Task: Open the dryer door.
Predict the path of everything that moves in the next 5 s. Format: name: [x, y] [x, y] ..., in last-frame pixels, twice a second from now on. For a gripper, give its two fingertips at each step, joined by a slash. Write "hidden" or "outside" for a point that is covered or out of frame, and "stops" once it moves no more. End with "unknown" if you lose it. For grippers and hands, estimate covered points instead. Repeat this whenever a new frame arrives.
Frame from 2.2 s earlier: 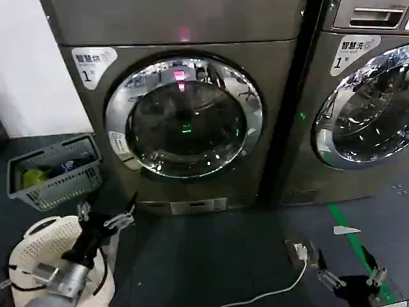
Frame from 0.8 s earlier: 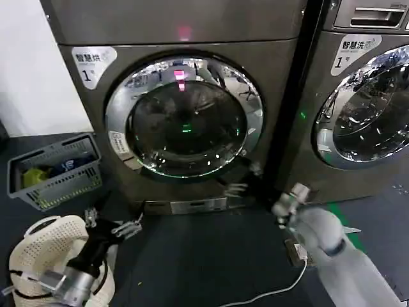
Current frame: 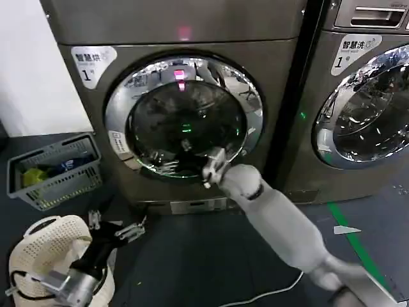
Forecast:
round chrome-rimmed dryer door: [184, 118] [184, 118] [184, 118] [184, 120] [182, 127] [185, 138] [192, 151] [200, 163] [207, 168] [208, 169] [226, 172]
left gripper: [114, 195]/[149, 205] [116, 194]/[150, 206] [113, 194]/[147, 205] [99, 193]/[133, 204] [65, 188]/[100, 196] [51, 180]/[86, 186] [65, 174]/[101, 180] [80, 167]/[116, 174] [120, 164]/[151, 178] [148, 166]/[173, 186] [181, 169]/[201, 195]
right gripper: [141, 163]/[166, 138] [121, 161]/[143, 139] [112, 162]/[134, 139] [108, 170]/[127, 142] [113, 187]/[127, 153] [129, 211]/[135, 171] [155, 241]/[154, 197] [180, 270]/[172, 224] [209, 257]/[201, 219] [249, 228]/[247, 194] [279, 211]/[281, 181]

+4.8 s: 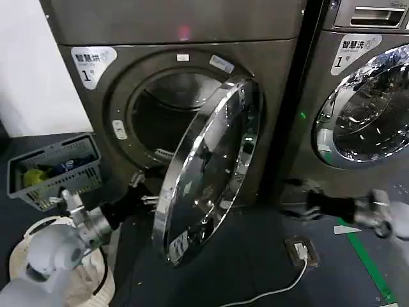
round chrome-rimmed dryer door: [208, 169] [253, 176] [299, 182] [328, 176] [334, 154] [338, 140] stops
left gripper: [163, 166]/[182, 191] [209, 174]/[229, 202] [255, 182]/[277, 213] [290, 179]/[311, 211] [306, 161]/[328, 189] [320, 152]/[341, 181] [329, 156]/[350, 191] [339, 159]/[359, 202] [268, 181]/[289, 219] [190, 209]/[196, 253] [120, 217]/[117, 257]

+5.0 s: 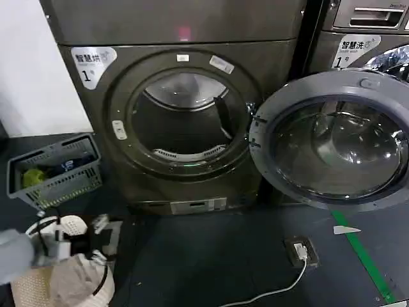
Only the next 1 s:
left gripper: [120, 217]/[117, 257] [78, 218]/[81, 254] [67, 226]/[60, 260]

